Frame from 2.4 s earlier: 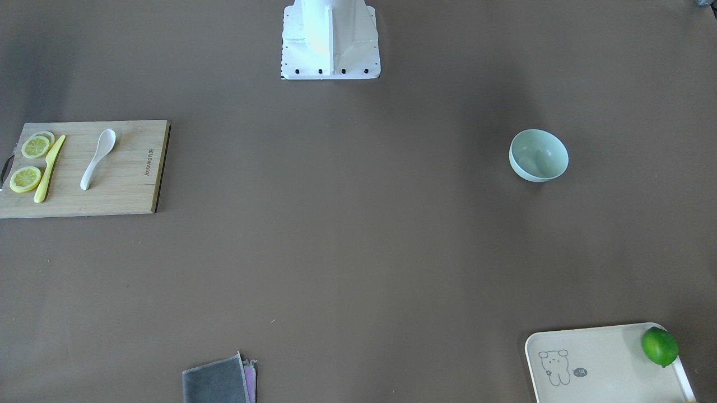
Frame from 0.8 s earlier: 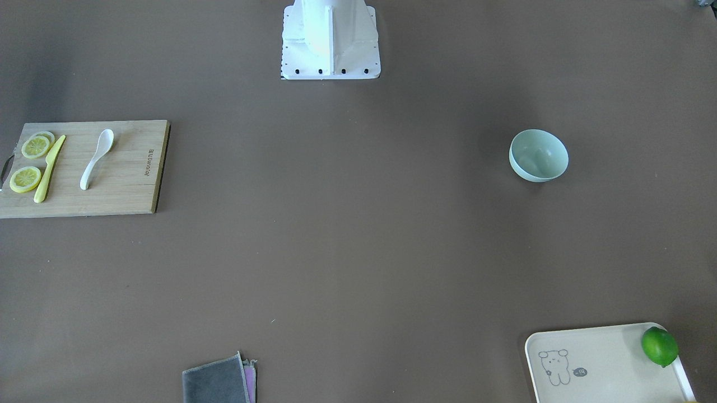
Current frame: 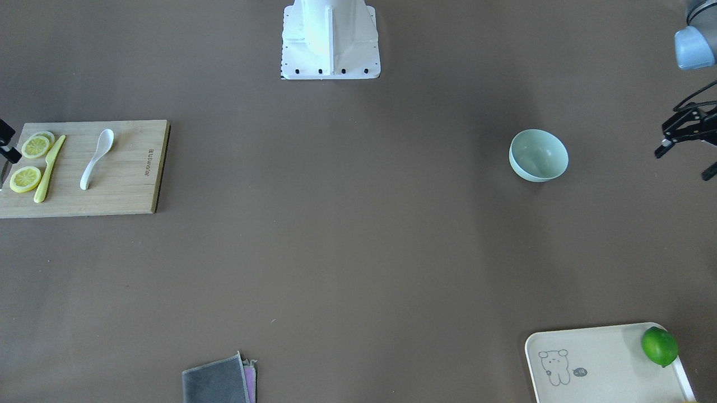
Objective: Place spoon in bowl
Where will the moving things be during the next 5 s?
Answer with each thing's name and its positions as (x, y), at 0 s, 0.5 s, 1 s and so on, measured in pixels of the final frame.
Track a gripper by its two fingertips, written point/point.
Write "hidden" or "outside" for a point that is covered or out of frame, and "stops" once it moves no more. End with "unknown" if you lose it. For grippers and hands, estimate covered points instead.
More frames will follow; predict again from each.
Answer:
pale green bowl: (539, 156) (539, 156) (538, 156) (501, 158) (444, 157) (350, 152) (320, 151) stops
robot's left gripper: (651, 172)/(614, 153) (585, 172)/(553, 157) (558, 173)/(546, 168) (519, 173)/(517, 172) (430, 180)/(427, 178) (355, 166)/(352, 165) (349, 166)/(337, 162) (468, 186)/(430, 170) (660, 191)/(619, 170) (692, 186)/(651, 166) (693, 186)/(652, 166)
robot's right gripper: (38, 160)/outside (62, 152)/(22, 154) (63, 151)/(23, 154) (64, 152)/(23, 154) (64, 152)/(23, 155) (64, 153)/(23, 155) (66, 152)/(24, 155) (67, 151)/(26, 154) (77, 151)/(38, 149) (93, 160)/(60, 155) (103, 167)/(76, 161)

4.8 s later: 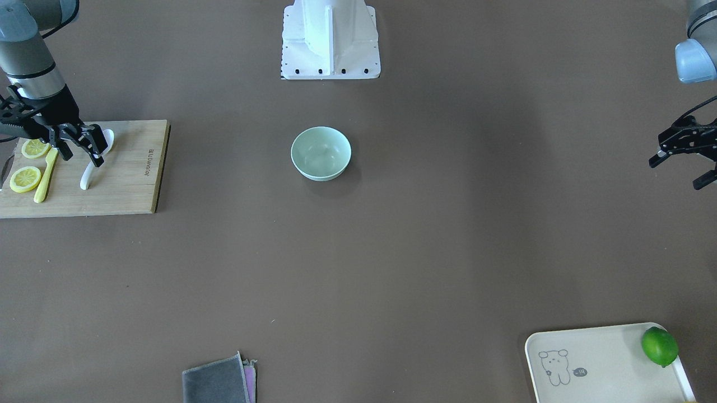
white spoon: (99, 157) (99, 157) (133, 156) (173, 154) (214, 155) (260, 160) (305, 165) (313, 165) stops
robot's left gripper: (693, 186)/(652, 165) (694, 186)/(653, 165) (694, 185)/(653, 165) (694, 185)/(653, 165) (693, 185)/(652, 164) (692, 183)/(652, 163) (691, 183)/(651, 164) (693, 183)/(652, 164) outside/(698, 162) outside outside
robot's right gripper: (99, 165)/(69, 159) (102, 168)/(84, 165) (99, 167)/(93, 166) (136, 167)/(129, 166) (228, 159)/(221, 156) (298, 162)/(292, 159) (306, 164)/(295, 158) (306, 162)/(268, 146) (211, 185)/(161, 176) (60, 189)/(0, 193) outside

